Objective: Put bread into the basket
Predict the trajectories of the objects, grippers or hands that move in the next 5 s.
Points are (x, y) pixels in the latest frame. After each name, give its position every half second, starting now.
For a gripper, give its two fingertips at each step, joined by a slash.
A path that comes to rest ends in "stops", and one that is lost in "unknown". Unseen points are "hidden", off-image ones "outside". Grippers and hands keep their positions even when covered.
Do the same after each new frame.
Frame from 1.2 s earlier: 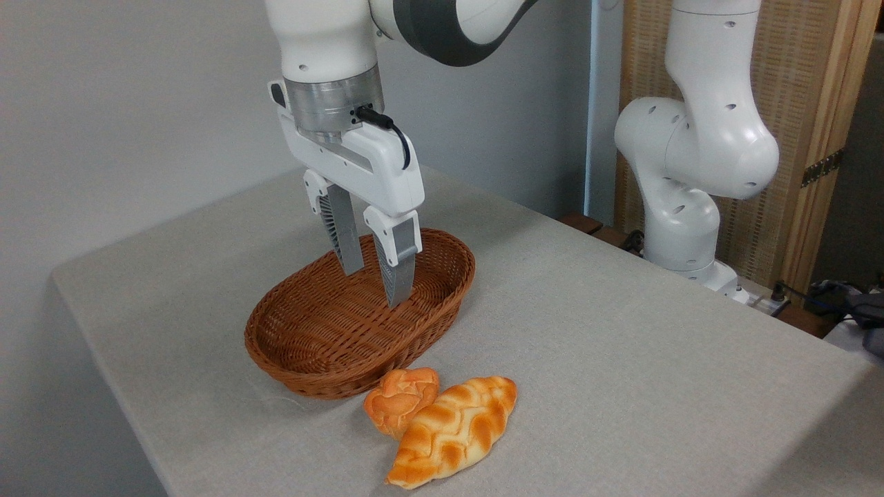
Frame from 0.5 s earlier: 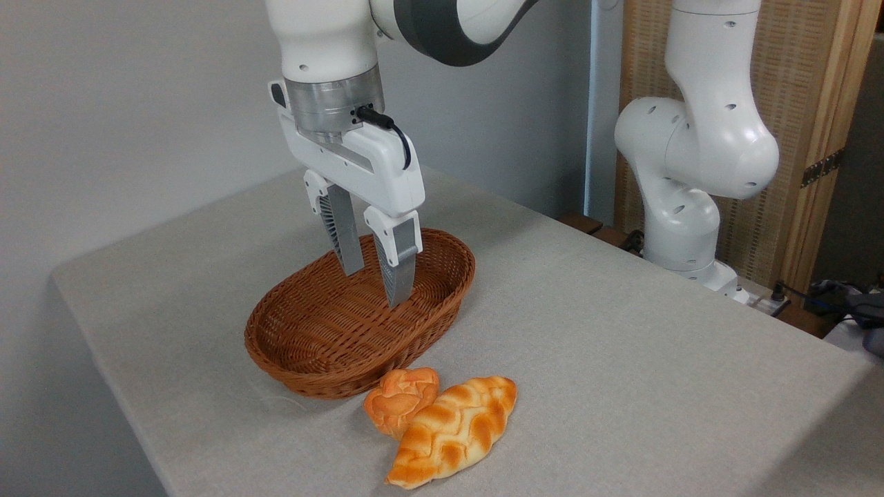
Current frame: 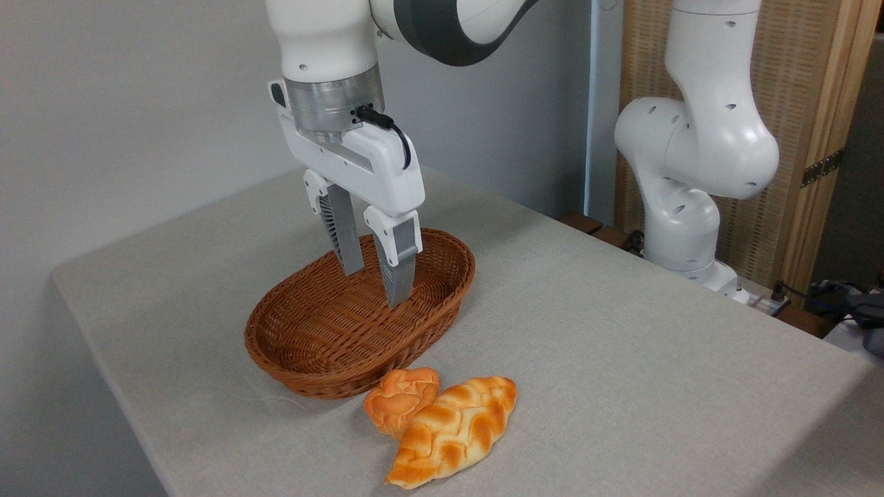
robot gripper: (354, 272)/(396, 305) (363, 276)/(406, 310) (397, 296)/(441, 336) (431, 335)/(475, 380) (452, 376)/(496, 422) (454, 396)/(497, 440) (455, 409)/(497, 451) (459, 418)/(499, 458) (459, 419)/(496, 456) (462, 422)/(492, 452) (461, 422)/(485, 445)

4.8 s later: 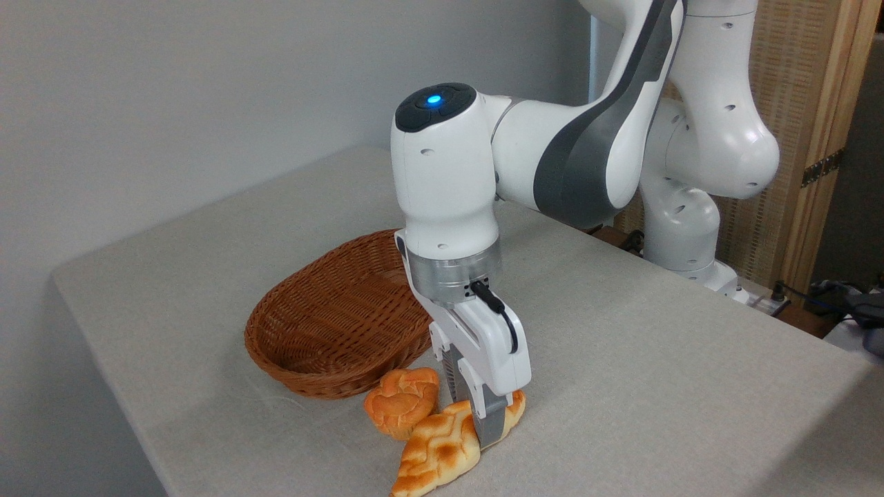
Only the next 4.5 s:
long braided bread: (454, 440) (441, 436) (407, 401) (360, 344) (324, 296) (329, 288) (331, 289) (337, 304) (362, 327) (362, 327)
robot gripper: (466, 425)/(489, 447) (454, 418)/(478, 441) (420, 382)/(444, 404) (372, 327)/(395, 347) (335, 281)/(356, 299) (339, 270)/(362, 290) (339, 269)/(365, 292) (337, 266)/(370, 297) stops

